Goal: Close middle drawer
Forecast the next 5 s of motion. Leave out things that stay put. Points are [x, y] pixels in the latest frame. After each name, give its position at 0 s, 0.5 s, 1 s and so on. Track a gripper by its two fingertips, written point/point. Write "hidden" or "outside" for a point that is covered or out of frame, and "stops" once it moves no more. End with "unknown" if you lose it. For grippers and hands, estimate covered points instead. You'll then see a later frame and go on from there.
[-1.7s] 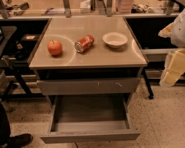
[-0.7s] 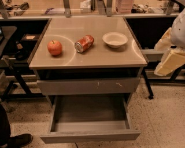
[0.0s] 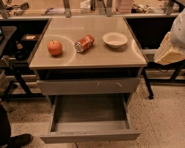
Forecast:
robot gripper: [154, 59]/[155, 61] [155, 63]/[155, 66] [153, 82]/[153, 85] [150, 107]/[151, 111] [148, 117]/[149, 122] [145, 124]/[146, 128] [138, 132]/[139, 135] [134, 135]/[135, 138] [133, 138]/[134, 141] [132, 142]/[133, 145] [131, 144]/[131, 147]

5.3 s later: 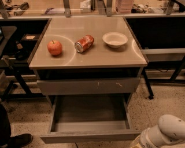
gray middle drawer: [90, 119] [90, 119] [90, 119] [90, 119] [90, 119] [90, 119] [90, 118] [90, 116] [90, 111] stops
robot gripper: [130, 145]/[130, 147] [127, 146]/[127, 147] [124, 145]/[124, 147] [121, 141]/[121, 144] [118, 139]/[118, 141] [118, 138]/[118, 141] [118, 138]/[118, 141] [120, 133]/[117, 147] [125, 125]/[119, 147] [121, 130]/[116, 147] [119, 135]/[117, 143]

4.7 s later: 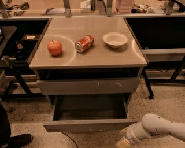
gray middle drawer: [90, 111] [90, 111] [90, 111] [90, 111] [90, 111] [90, 110] [90, 110] [90, 108] [90, 103] stops
robot gripper: [120, 132]/[116, 146] [118, 137]/[117, 142] [116, 134]/[116, 137] [114, 130]/[114, 132] [111, 127]/[111, 129] [111, 127]/[111, 129] [111, 126]/[111, 129] [113, 122]/[111, 137] [116, 114]/[112, 142] [115, 118]/[112, 138] [113, 121]/[111, 134]

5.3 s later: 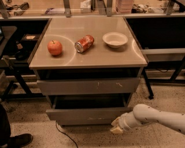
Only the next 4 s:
gray middle drawer: [90, 103] [90, 103] [90, 103] [90, 103] [90, 103] [90, 103] [90, 103] [90, 102] [89, 98]
robot gripper: [111, 124]/[110, 131] [110, 124]/[110, 127] [108, 121]/[108, 123] [106, 119]/[106, 121] [104, 116]/[104, 119] [104, 115]/[104, 117] [104, 115]/[104, 117] [105, 112]/[104, 120] [109, 103]/[105, 130]

